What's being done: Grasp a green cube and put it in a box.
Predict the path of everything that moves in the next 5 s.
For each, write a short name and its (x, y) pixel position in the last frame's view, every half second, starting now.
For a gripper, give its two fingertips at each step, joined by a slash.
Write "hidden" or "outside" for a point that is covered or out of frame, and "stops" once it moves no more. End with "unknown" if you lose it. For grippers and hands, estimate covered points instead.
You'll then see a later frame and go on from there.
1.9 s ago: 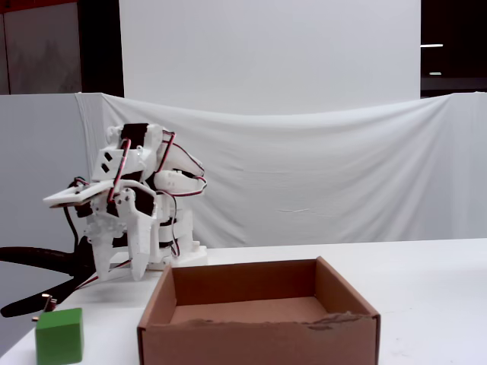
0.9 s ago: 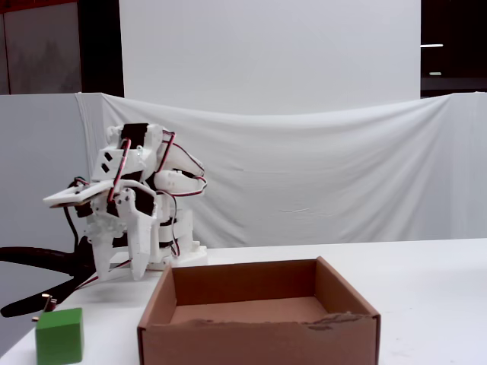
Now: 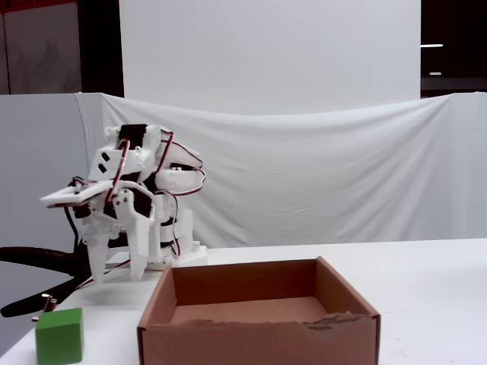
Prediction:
green cube: (59, 337) (59, 337) (59, 337) (59, 337) (59, 337) (61, 335) (63, 334) (64, 332) (85, 275) (186, 240) (208, 279)
white robot gripper: (98, 282)/(135, 281) (61, 275)/(107, 277) (34, 291)/(90, 291) (33, 314)/(94, 314) (24, 335)/(91, 330) (26, 341)/(90, 336) (33, 344)/(91, 339) (39, 347)/(92, 343) (62, 285)/(112, 281) (167, 247)/(211, 240) (191, 289)/(230, 278)

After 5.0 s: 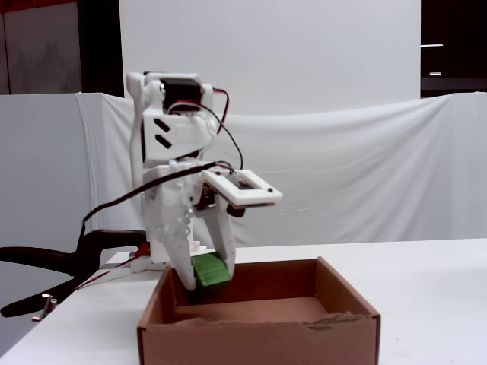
green cube: (208, 279) (218, 294) (218, 297) (207, 299) stops
white robot gripper: (191, 289)/(230, 278) (205, 306)/(241, 294) (205, 317)/(240, 306) (189, 306)/(232, 294) (153, 296)/(194, 289) (117, 286)/(156, 283) (105, 280)/(141, 279) stops

